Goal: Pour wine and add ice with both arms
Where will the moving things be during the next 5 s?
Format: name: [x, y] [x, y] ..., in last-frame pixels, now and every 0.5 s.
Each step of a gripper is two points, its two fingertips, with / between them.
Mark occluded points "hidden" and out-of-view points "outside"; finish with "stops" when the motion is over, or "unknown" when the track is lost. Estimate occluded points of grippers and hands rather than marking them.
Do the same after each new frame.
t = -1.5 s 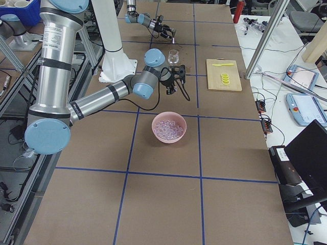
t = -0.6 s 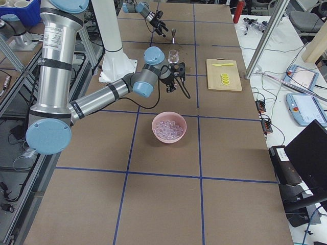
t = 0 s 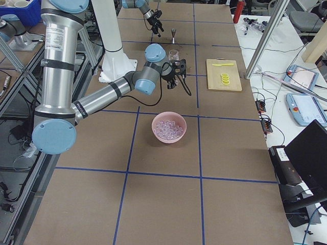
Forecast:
clear ice cube: [170, 89] [170, 80] [171, 71] [170, 61] [170, 54] [171, 53] [171, 52] [171, 52] [172, 52] [171, 53] [172, 55]
robot's left gripper: [162, 33]/[159, 38] [159, 31]/[156, 36] [155, 31]/[152, 35] [153, 30]/[149, 35] [150, 27]/[147, 33] [149, 25]/[145, 30] [150, 22]/[146, 27] [151, 18]/[148, 23] [151, 17]/[147, 22] stops
robot's right gripper: [175, 83]/[175, 86] [175, 73]/[175, 77] [173, 66]/[173, 70] [173, 56]/[173, 59] [171, 50]/[171, 53] [170, 49]/[170, 52] [171, 49]/[171, 51] [172, 48]/[171, 51] [172, 48]/[172, 51] [172, 46]/[172, 53] [172, 43]/[172, 53]

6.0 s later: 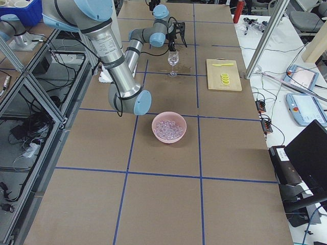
robot's left gripper: [158, 11]/[154, 16] [169, 2]/[165, 9] outside/[177, 1] outside outside outside outside outside outside/[180, 0] stops
robot's right gripper: [176, 40]/[175, 51] [185, 46]/[184, 57] [192, 63]/[193, 74] [196, 80]/[199, 91] [199, 104]/[204, 117] [200, 132]/[205, 148] [198, 145]/[203, 162] [197, 155]/[201, 173] [193, 161]/[196, 180] [191, 164]/[193, 183] [195, 159]/[195, 178]

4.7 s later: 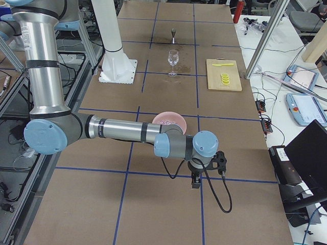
robot's right gripper: [192, 164]/[193, 183] [194, 155]/[194, 173] [184, 158]/[183, 177] [182, 159]/[181, 178] stops

